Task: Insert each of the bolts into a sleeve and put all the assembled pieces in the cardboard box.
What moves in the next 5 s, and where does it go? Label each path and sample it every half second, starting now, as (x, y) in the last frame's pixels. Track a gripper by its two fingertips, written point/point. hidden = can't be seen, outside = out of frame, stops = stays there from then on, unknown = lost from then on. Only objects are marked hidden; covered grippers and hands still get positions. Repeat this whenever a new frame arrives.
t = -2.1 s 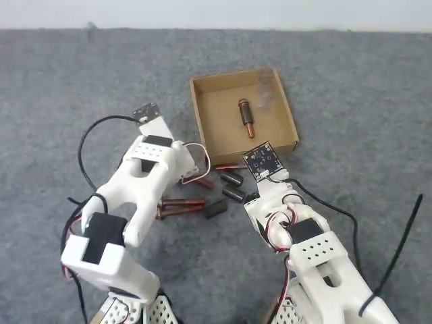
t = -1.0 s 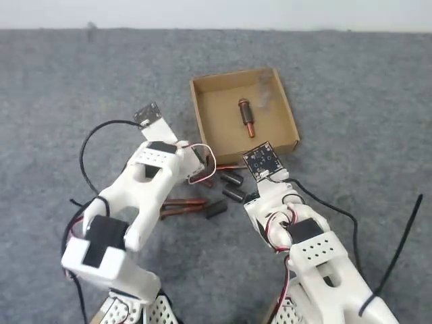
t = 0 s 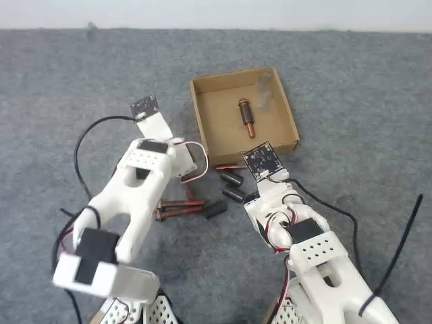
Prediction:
right gripper: (246, 196)/(256, 192) (240, 176)/(250, 171) (238, 144)/(249, 140) (237, 128)/(249, 127) (251, 149)/(263, 147) (264, 175)/(276, 171) (258, 183)/(271, 179) (250, 191)/(264, 185) (249, 192)/(263, 186) stops

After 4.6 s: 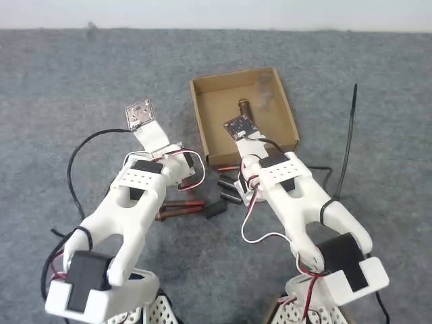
copper bolt: (186, 178) (186, 178) (186, 178) (186, 178) (186, 178) (186, 178) (185, 179) (185, 179) (186, 175) (202, 150) (224, 122)
black sleeve: hidden hidden hidden hidden (240, 128) (230, 105) (233, 112) (244, 140) (244, 159) (240, 165) (238, 166)
left gripper: (177, 167)/(186, 163) (177, 167)/(186, 163) (177, 167)/(186, 163) (177, 167)/(186, 163) (177, 167)/(186, 163) (177, 167)/(186, 163) (177, 167)/(185, 163) (176, 168)/(185, 164) (178, 164)/(187, 160) (195, 138)/(204, 136) (219, 112)/(229, 112)
right gripper: (248, 194)/(263, 188) (249, 194)/(262, 188) (249, 184)/(261, 179) (250, 169)/(262, 164) (234, 132)/(246, 127) (223, 108)/(236, 104) (226, 114)/(240, 111) (237, 142)/(251, 140) (237, 161)/(252, 158) (233, 167)/(247, 164) (231, 169)/(245, 165)

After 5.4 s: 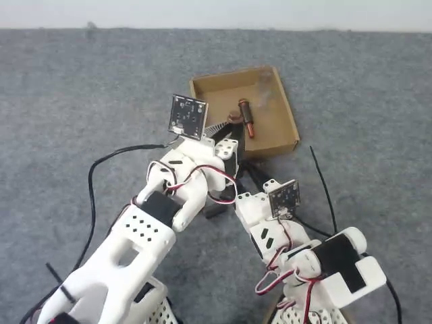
copper bolt: (234, 134) (234, 133) (228, 135) (227, 137) (229, 139) (230, 150) (233, 163) (240, 168) (244, 171) (247, 170) (259, 150)
black sleeve: (238, 166) (235, 169) (234, 169) (234, 169) (234, 169) (235, 168) (237, 167) (241, 167) (244, 167) (247, 167) (259, 147)
left gripper: (229, 123)/(240, 124) (230, 122)/(240, 124) (223, 124)/(233, 125) (222, 126)/(232, 127) (225, 128)/(235, 129) (226, 140)/(236, 141) (228, 153)/(238, 155) (232, 151)/(248, 160) (228, 149)/(251, 158) (194, 136)/(219, 137) (172, 143)/(197, 139)
right gripper: (231, 169)/(245, 165) (228, 171)/(242, 167) (228, 171)/(242, 166) (227, 171)/(242, 166) (227, 171)/(242, 166) (228, 170)/(243, 166) (231, 169)/(245, 165) (235, 168)/(250, 164) (238, 167)/(252, 163) (240, 167)/(255, 162) (253, 145)/(267, 141)

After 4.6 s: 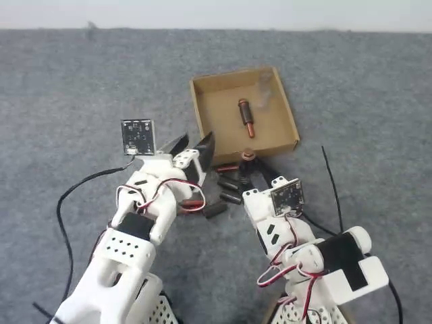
copper bolt: (247, 170) (261, 145) (276, 120) (278, 116) (276, 117) (269, 122) (268, 122) hidden (268, 124) stops
black sleeve: (248, 167) (262, 142) (277, 116) (278, 113) (276, 114) (269, 121) (268, 120) hidden (268, 122) stops
left gripper: (187, 134)/(213, 132) (169, 145)/(193, 141) (150, 156)/(173, 150) (146, 159)/(169, 152) stops
right gripper: (241, 167)/(255, 162) (256, 139)/(270, 136) (270, 112)/(285, 109) (272, 109)/(286, 107) (269, 113)/(283, 110) (262, 120)/(276, 117) (261, 113)/(276, 110) (256, 116)/(273, 112) (240, 155)/(255, 148) (219, 197)/(233, 187) (221, 206)/(234, 196)

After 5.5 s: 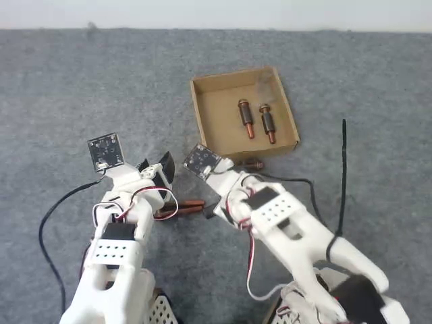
black sleeve: hidden hidden hidden hidden hidden (253, 182) (265, 182) stops
left gripper: (146, 159)/(169, 152) (146, 159)/(169, 152) (146, 159)/(169, 152) (146, 159)/(169, 152) (146, 159)/(169, 152) (145, 163)/(167, 156) (144, 175)/(165, 168) (150, 187)/(170, 183) (161, 198)/(179, 196) (163, 203)/(181, 201) (163, 196)/(180, 192)
right gripper: (221, 205)/(234, 194) (224, 203)/(235, 193) (226, 201)/(236, 192) (231, 195)/(241, 187) (238, 186)/(250, 180) (249, 186)/(261, 181) (260, 186)/(272, 181) stops

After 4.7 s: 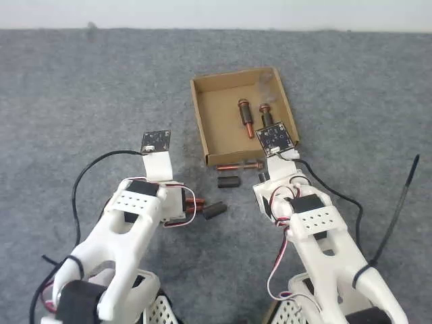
black sleeve: (265, 182) (265, 182) (265, 182) (265, 182) (265, 182) (265, 182) (265, 182) (265, 183) (254, 160) (244, 142) (241, 131)
copper bolt: (181, 201) (180, 192) (180, 190) (180, 188) (180, 187) (180, 187) (171, 186) (146, 171) (141, 167) stops
copper bolt: (180, 212) (180, 212) (180, 212) (180, 212) (180, 212) (180, 212) (178, 220) stops
left gripper: (165, 202)/(182, 200) (162, 192)/(178, 187) (162, 187)/(178, 181) (164, 185)/(179, 177) (167, 185)/(181, 175) (167, 185)/(178, 176) (158, 180)/(166, 173) (134, 168)/(140, 160) (129, 165)/(134, 157) stops
right gripper: (260, 186)/(272, 181) (260, 186)/(272, 181) (260, 186)/(272, 181) (260, 186)/(272, 181) (260, 186)/(272, 181) (260, 186)/(272, 181) (260, 186)/(272, 181) (260, 186)/(272, 181) (248, 164)/(261, 159) (237, 145)/(252, 141) (234, 134)/(248, 129)

